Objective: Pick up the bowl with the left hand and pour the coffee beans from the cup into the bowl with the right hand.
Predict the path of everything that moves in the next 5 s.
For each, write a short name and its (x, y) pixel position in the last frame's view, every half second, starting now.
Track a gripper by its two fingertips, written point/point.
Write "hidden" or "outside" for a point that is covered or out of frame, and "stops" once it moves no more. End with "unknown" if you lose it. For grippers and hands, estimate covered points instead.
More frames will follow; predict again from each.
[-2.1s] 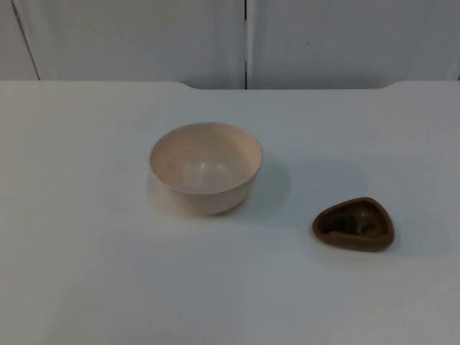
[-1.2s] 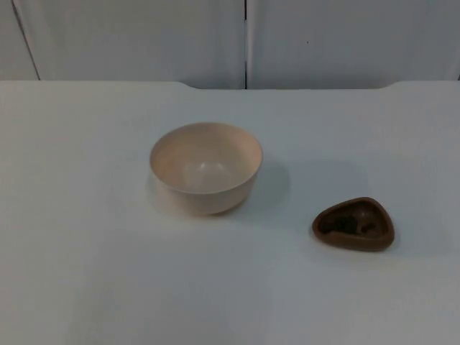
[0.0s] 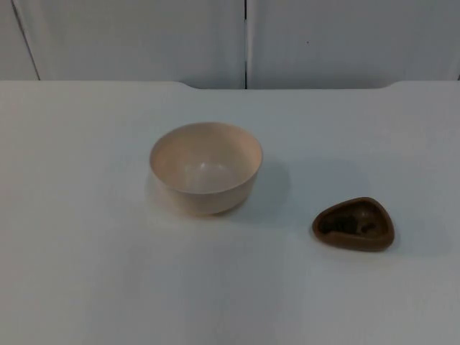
robot's left gripper: outside outside outside/(34, 74) (35, 81)/(105, 67) (73, 86)/(138, 68) (82, 103)/(146, 86) (106, 120)/(170, 107) (112, 156)/(173, 143) (115, 169)/(175, 157) (117, 169)/(175, 157) (128, 169)/(166, 161)

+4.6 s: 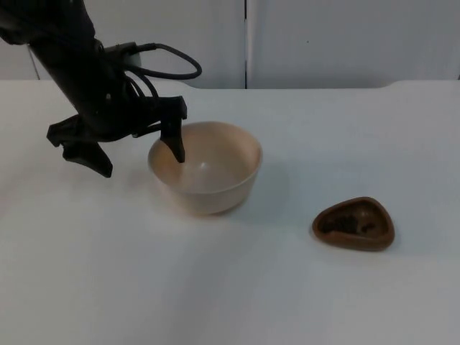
beige bowl: (206, 168) (203, 166) (199, 164) (206, 154) (213, 145) (219, 158) (207, 196) (208, 225) (232, 240) (223, 235) (220, 234)
robot's left gripper: (118, 170)/(174, 158) (132, 168)/(163, 161) (149, 163)/(151, 163) (147, 144)/(148, 144) (140, 125)/(141, 125) (185, 132)/(186, 132) (170, 167)/(171, 167) (152, 194)/(153, 194) (186, 205)/(187, 205) (169, 194)/(170, 194) (170, 193)/(171, 193)

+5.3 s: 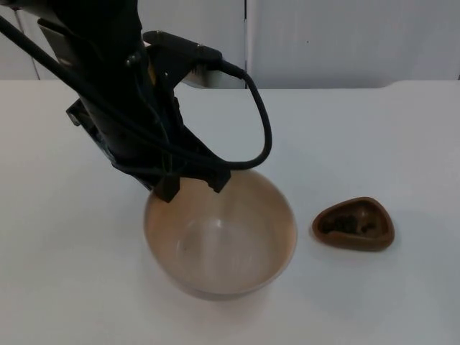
brown wooden cup: (354, 224) (354, 224) (354, 224) (354, 224) (354, 224) (354, 224) (354, 224) (355, 224) (356, 223) (359, 222) (364, 221)
coffee beans: (345, 225) (345, 225) (345, 225) (345, 225) (345, 225) (345, 225) (345, 225) (346, 224) (347, 223) (351, 222) (358, 219)
robot's right gripper: outside outside outside (451, 144)/outside (417, 169)/outside (385, 193)/(454, 180) (367, 199)/(423, 190) (369, 199)/(420, 192) (371, 214)/(414, 208) (379, 214)/(404, 211) (387, 215)/(396, 214)

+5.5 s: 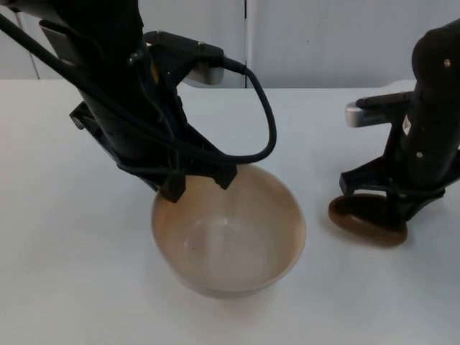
brown wooden cup: (369, 219) (377, 221) (376, 220) (372, 218) (369, 218) (368, 221) (367, 222) (367, 223) (362, 218) (369, 189) (406, 144)
coffee beans: (366, 216) (374, 218) (373, 217) (369, 216) (367, 216) (367, 221) (367, 223) (367, 223) (362, 220) (368, 192) (404, 148)
robot's right gripper: (392, 217)/(397, 217) (402, 219)/(406, 218) (400, 218)/(405, 216) (395, 216)/(401, 215) (393, 216)/(399, 215) (387, 218)/(404, 215) (382, 218)/(403, 215) (378, 230)/(400, 228) (385, 217)/(393, 216) (393, 191)/(402, 190) (445, 116)/(455, 114)

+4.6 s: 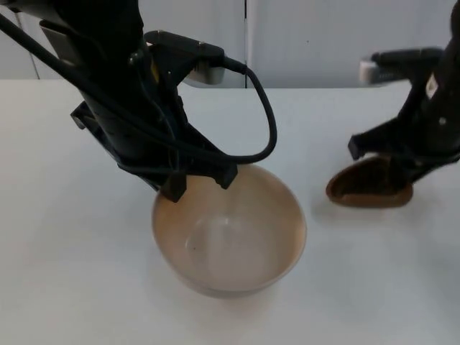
brown wooden cup: (371, 182) (415, 135) (459, 88) (434, 98) (365, 114) (339, 109) (333, 103) (331, 95) (318, 83) (310, 79) (309, 80)
coffee beans: (370, 185) (412, 139) (454, 94) (431, 104) (360, 117) (329, 114) (319, 110) (315, 103) (303, 93) (295, 91) (294, 98)
robot's right gripper: (397, 172)/(406, 171) outside outside outside (378, 101)/(387, 96) (362, 93)/(371, 86) (350, 82)/(359, 74) (344, 67)/(353, 58) (330, 51)/(338, 40) (320, 43)/(328, 32) (309, 52)/(315, 40)

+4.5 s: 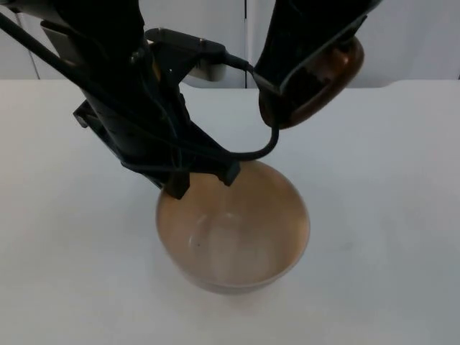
brown wooden cup: (310, 79) (309, 80) (308, 80) (305, 81) (302, 81) (300, 78) (301, 75) (300, 84) (308, 105) (323, 104) (319, 109)
coffee beans: (295, 91) (294, 98) (294, 104) (269, 159) (238, 226) (221, 266) (223, 266) (221, 265) (220, 272) stops
robot's right gripper: (320, 43)/(328, 32) (309, 52)/(315, 40) (307, 45)/(312, 33) (303, 42)/(307, 29) (293, 48)/(296, 34) (294, 40)/(297, 27) (295, 35)/(298, 21) (296, 47)/(300, 34) (317, 75)/(323, 65) (338, 75)/(347, 67) (336, 97)/(344, 93)

